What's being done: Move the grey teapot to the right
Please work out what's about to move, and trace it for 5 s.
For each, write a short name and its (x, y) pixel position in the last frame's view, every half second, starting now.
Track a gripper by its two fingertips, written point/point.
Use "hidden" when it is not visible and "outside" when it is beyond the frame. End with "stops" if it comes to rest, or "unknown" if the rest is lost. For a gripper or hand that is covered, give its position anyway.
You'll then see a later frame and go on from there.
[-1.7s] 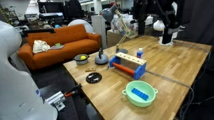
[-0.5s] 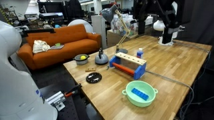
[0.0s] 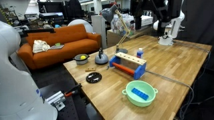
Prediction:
gripper: (160, 35)/(139, 29) (144, 19)/(129, 19) (144, 19)/(129, 19) (137, 19)/(123, 20) (120, 19)/(107, 22) (117, 18)/(105, 21) (111, 21)/(99, 24) (104, 28)/(93, 31) (105, 27)/(95, 30) (105, 33)/(95, 35) (105, 40)/(95, 41)

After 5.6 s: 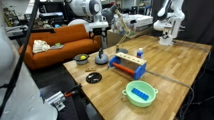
grey teapot: (101, 58) (101, 58) (101, 58) (101, 58) (102, 58) (102, 57) (103, 56) (103, 54) (102, 53) (102, 56) (101, 57)
gripper: (104, 41)/(94, 43) (104, 43)/(94, 44) (104, 49)/(95, 50) (105, 51)/(96, 52) (105, 52)/(99, 53) (103, 52)/(101, 52) (103, 51)/(102, 51) (103, 49)/(101, 49) (102, 46)/(100, 46) (102, 49)/(100, 49) (101, 50)/(100, 50)

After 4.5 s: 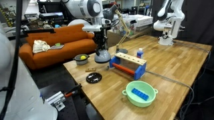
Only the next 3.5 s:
grey teapot: (102, 56) (101, 57) (101, 56) (99, 53) (97, 61) (96, 71) (101, 79) (104, 81)
gripper: (102, 49)/(101, 49) (101, 50)/(100, 50) (101, 50)/(99, 49) (99, 46)/(97, 45) (97, 51)/(96, 51) (95, 64)/(95, 63) (103, 71)/(103, 69) (105, 73)/(105, 72)

